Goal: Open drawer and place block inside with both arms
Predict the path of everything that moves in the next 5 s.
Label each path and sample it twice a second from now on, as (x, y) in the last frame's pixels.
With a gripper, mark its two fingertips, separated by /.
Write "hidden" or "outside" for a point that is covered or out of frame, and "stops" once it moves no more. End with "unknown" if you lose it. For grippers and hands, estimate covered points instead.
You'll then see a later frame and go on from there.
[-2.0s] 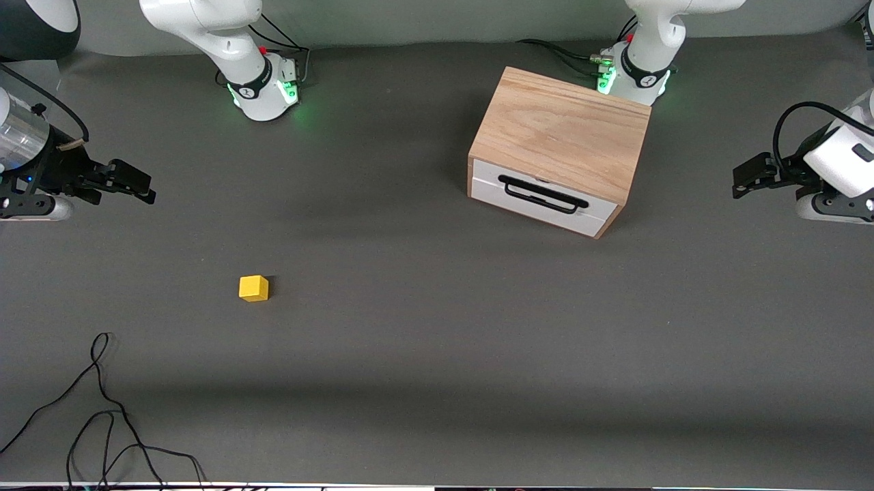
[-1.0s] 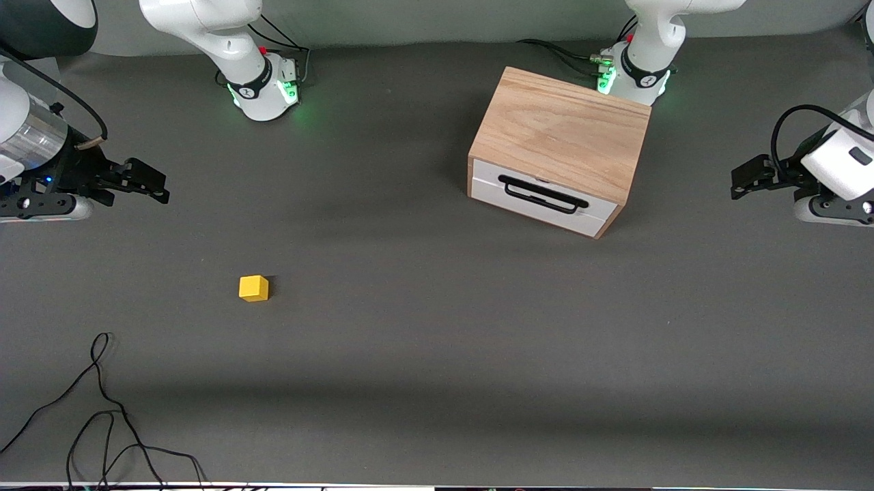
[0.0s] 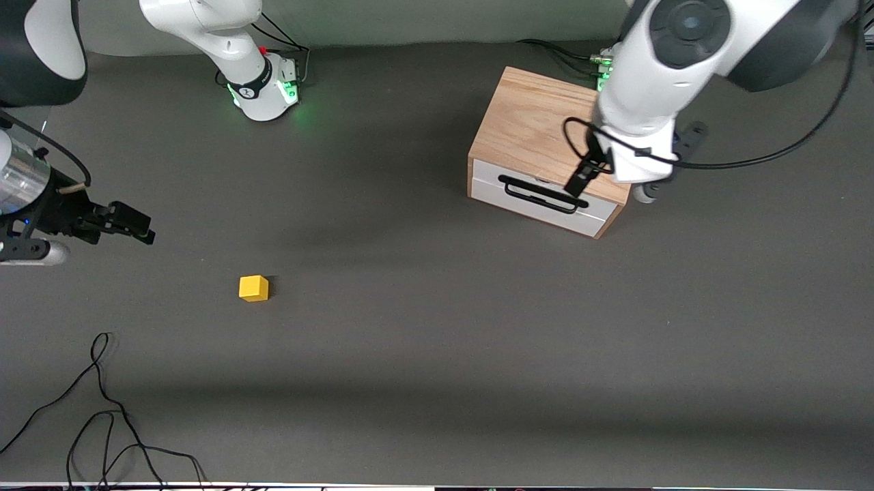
white-fronted wooden drawer: (552, 160) (552, 160) (552, 160) (552, 160) (552, 160) (552, 160) (551, 162) (549, 169) (542, 191) (537, 205) (532, 222)
robot's left gripper: (576, 188)/(606, 149) (544, 192)/(560, 147) (537, 233)/(550, 191) (535, 245)/(547, 206) (531, 236)/(544, 199) (529, 232)/(542, 196) (529, 238)/(542, 203) (524, 253)/(538, 217) (516, 277)/(531, 241) (512, 291)/(527, 255) (508, 312)/(523, 276)
robot's right gripper: (101, 239)/(152, 240) (102, 249)/(153, 250) (133, 270)/(181, 270) (137, 268)/(184, 268) (140, 273)/(186, 273) (142, 262)/(187, 262) (173, 267)/(215, 268) (196, 273)/(235, 273) (217, 286)/(253, 286) (224, 284)/(259, 284) (239, 286)/(273, 284)

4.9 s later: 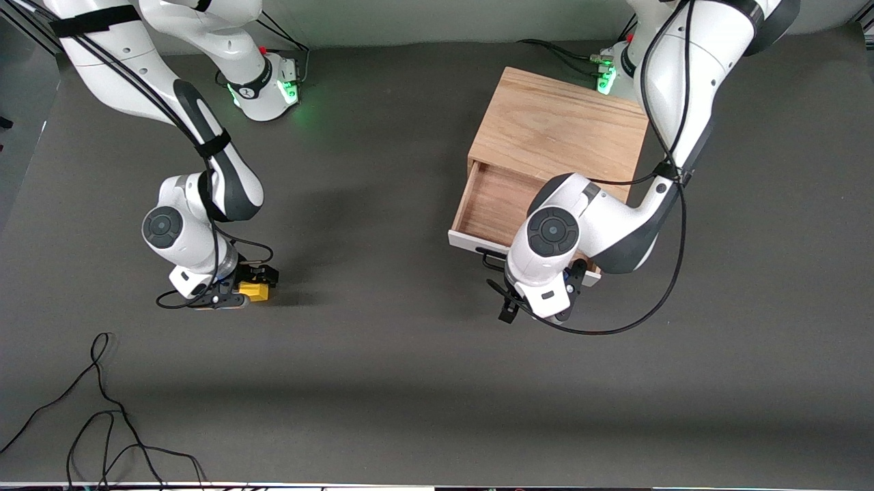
yellow block: (254, 288) (254, 288) (254, 288) (250, 289) (247, 289) (250, 286) (258, 266) (314, 251) (441, 219) (489, 213) (497, 212)
robot's left gripper: (507, 311)/(522, 275) (514, 330)/(527, 292) (568, 316)/(590, 276) (680, 262)/(718, 228) (722, 214)/(772, 195) (744, 190)/(801, 185) (752, 184)/(810, 183) (759, 183)/(819, 183) (745, 184)/(805, 185) stops
robot's right gripper: (237, 286)/(271, 284) (238, 288)/(272, 285) (238, 289)/(273, 287) (231, 293)/(265, 289) (240, 293)/(260, 291) (244, 289)/(265, 286) (251, 266)/(277, 266) (307, 248)/(335, 252) (431, 216)/(458, 222) (482, 217)/(506, 222) (495, 207)/(518, 213)

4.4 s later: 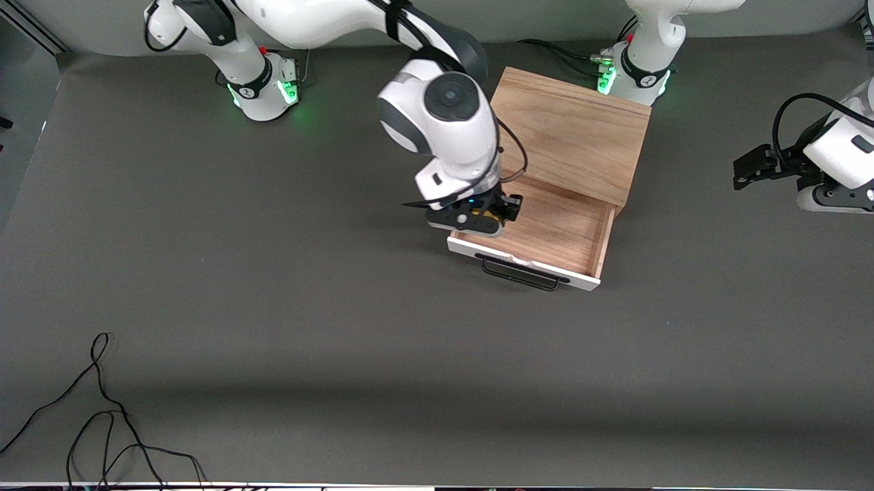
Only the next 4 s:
yellow block: (488, 213) (496, 212) (504, 212) (512, 211) stops
robot's right gripper: (478, 218)/(502, 222) (495, 207)/(518, 213) (495, 216)/(516, 222) (500, 211)/(521, 218) (498, 203)/(535, 213) (474, 209)/(514, 222) (393, 240)/(438, 253) (252, 258)/(295, 273) (137, 229)/(182, 237)

